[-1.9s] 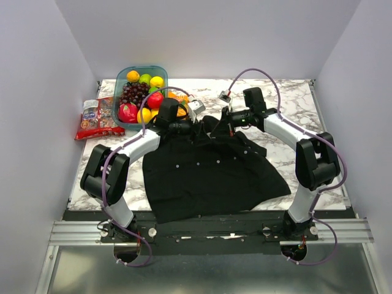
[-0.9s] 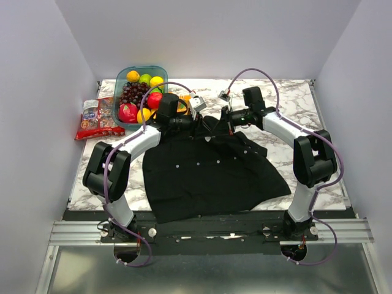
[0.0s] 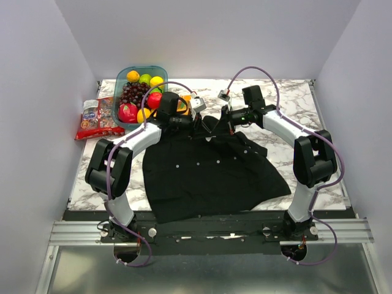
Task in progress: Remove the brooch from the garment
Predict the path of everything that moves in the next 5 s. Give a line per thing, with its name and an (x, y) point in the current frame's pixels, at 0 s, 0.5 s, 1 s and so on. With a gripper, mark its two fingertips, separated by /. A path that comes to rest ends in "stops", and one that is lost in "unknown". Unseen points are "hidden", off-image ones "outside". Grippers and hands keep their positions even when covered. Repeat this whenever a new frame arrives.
round silver brooch: (208, 138) (208, 138) (209, 137) (209, 136) (212, 134) (214, 131) (216, 130) (215, 131) (214, 130) (212, 127) (215, 127)
robot's left gripper: (211, 133)/(212, 135) (211, 134)/(211, 136) (211, 134)/(211, 136) (211, 134)/(211, 134) (211, 136)/(211, 136) (213, 129)/(213, 129) (214, 130)/(214, 130) (215, 131)/(215, 131) (214, 131)/(214, 131) (213, 126)/(213, 126) (214, 124)/(214, 124)
robot's right gripper: (211, 134)/(211, 134) (211, 134)/(211, 134) (211, 133)/(211, 133) (211, 133)/(212, 131) (216, 134)/(219, 129) (219, 142)/(221, 140) (218, 137)/(220, 133) (217, 134)/(218, 132) (217, 132)/(217, 132) (215, 127)/(216, 126) (216, 119)/(219, 119)

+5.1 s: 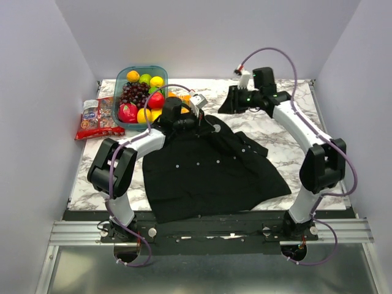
round silver brooch: (216, 128) (215, 129) (208, 129) hidden (207, 99) (209, 101) stops
robot's left gripper: (215, 128)/(215, 128) (213, 129)/(213, 129) (207, 130)/(207, 130) (194, 112)/(194, 112) (204, 98)/(204, 98) (207, 100)/(207, 100) stops
robot's right gripper: (219, 111)/(223, 111) (224, 123)/(228, 120) (225, 137)/(229, 130) (227, 134)/(231, 127) (216, 108)/(218, 102) (213, 104)/(214, 101) (213, 105)/(213, 102) (213, 108)/(213, 105) (212, 106)/(212, 103) (210, 106)/(210, 103) (210, 104)/(210, 102)

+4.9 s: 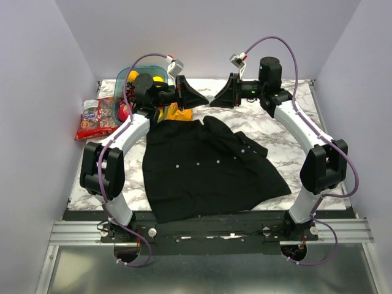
robot's right gripper: (210, 104)/(210, 102) (210, 102)/(210, 100) (209, 101)/(210, 101) (211, 102)/(212, 102) (217, 105)/(219, 103) (226, 102)/(227, 98) (220, 105)/(219, 100) (218, 104)/(218, 103) stops

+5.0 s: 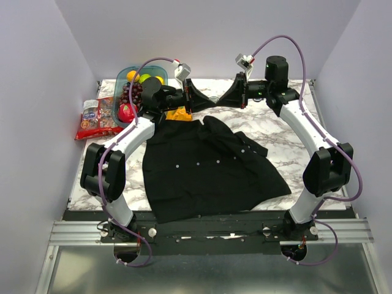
round silver brooch: (214, 100) (214, 99) (214, 101) (211, 102) (210, 105) (211, 107) (211, 109) (194, 111) hidden hidden hidden
black buttoned shirt: (207, 170) (207, 170) (207, 170) (207, 170) (207, 170) (207, 170) (207, 170) (207, 170) (214, 163) (227, 155) (239, 150)
robot's left gripper: (215, 102)/(215, 102) (215, 101)/(215, 101) (215, 101)/(215, 102) (199, 99)/(205, 113) (196, 93)/(203, 106) (208, 101)/(210, 106) (211, 106)/(211, 106) (200, 112)/(200, 112) (167, 121)/(167, 121) (135, 141)/(135, 141) (104, 171)/(104, 171)
robot's right gripper: (216, 104)/(216, 104) (216, 102)/(216, 102) (216, 103)/(216, 103) (213, 104)/(213, 104) (213, 107)/(213, 107) (214, 108)/(214, 108) (214, 110)/(214, 110) (224, 135)/(225, 129) (240, 154)/(241, 149) (266, 137)/(268, 135) (257, 135)/(266, 126)

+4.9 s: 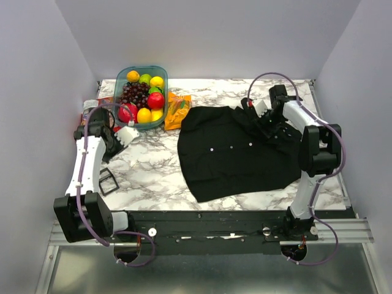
small black-framed display case: (108, 182) (109, 190) (111, 198) (111, 198) (111, 197) (110, 195) (107, 181) (108, 180) (109, 183) (114, 185) (119, 183)
robot's left gripper: (109, 159)/(109, 159) (100, 168)/(100, 168) (102, 166)/(102, 166) (113, 178)/(113, 178) (111, 183)/(111, 183) (110, 188)/(110, 188) (108, 170)/(108, 170) (105, 160)/(105, 160) (114, 181)/(114, 181) (119, 188)/(119, 188) (117, 181)/(117, 181)
robot's right gripper: (262, 139)/(269, 132) (251, 127)/(261, 118) (248, 129)/(257, 121) (245, 131)/(254, 123) (244, 136)/(252, 128) (244, 137)/(252, 129) (245, 139)/(253, 131) (245, 140)/(254, 132) (243, 138)/(251, 129) stops

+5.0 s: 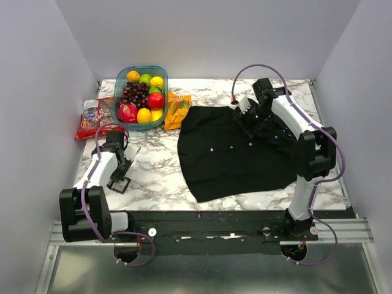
small black-framed display case: (119, 183) (119, 181) (119, 180) (119, 180) (114, 176) (109, 173) (105, 171) (105, 171) (109, 174) (114, 180) (115, 180)
robot's left gripper: (117, 180)/(117, 180) (117, 177)/(117, 177) (118, 175)/(118, 175) (119, 176)/(121, 178) (117, 172)/(133, 182) (136, 148)/(150, 160) (110, 149)/(128, 158) (92, 157)/(102, 160) (98, 165)/(103, 167) (119, 183)/(123, 184) (125, 178)/(132, 182)

